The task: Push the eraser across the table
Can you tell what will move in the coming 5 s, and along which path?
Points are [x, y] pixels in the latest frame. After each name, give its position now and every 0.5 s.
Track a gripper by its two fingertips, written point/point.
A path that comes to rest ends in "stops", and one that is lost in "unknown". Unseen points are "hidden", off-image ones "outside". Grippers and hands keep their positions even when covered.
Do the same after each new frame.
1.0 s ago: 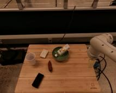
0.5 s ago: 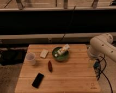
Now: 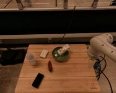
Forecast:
robot's right gripper: [90, 67]/[86, 54] [90, 67]/[86, 54] [86, 68]/[82, 55] [81, 69]/[76, 56] [75, 71]/[69, 59] [70, 73]/[63, 61] [66, 75]/[59, 63] [65, 77]/[57, 65] [64, 79]/[56, 67] [64, 79]/[56, 69] [62, 78]/[58, 72]

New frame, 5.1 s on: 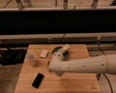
black rectangular eraser: [38, 81] [38, 81] [38, 81] [38, 81] [38, 81] [37, 81] [37, 81] [35, 81] [33, 82] [31, 83] [31, 83]
robot's right gripper: [61, 78]/[58, 73] [59, 77]/[58, 75] [57, 78]/[56, 77] [55, 78]/[55, 77] [53, 78]/[52, 78] [49, 78]/[49, 78] [45, 78]/[44, 78] [42, 79]/[41, 79] [38, 80]/[37, 80] [36, 81]/[36, 81] [36, 81]/[36, 81]

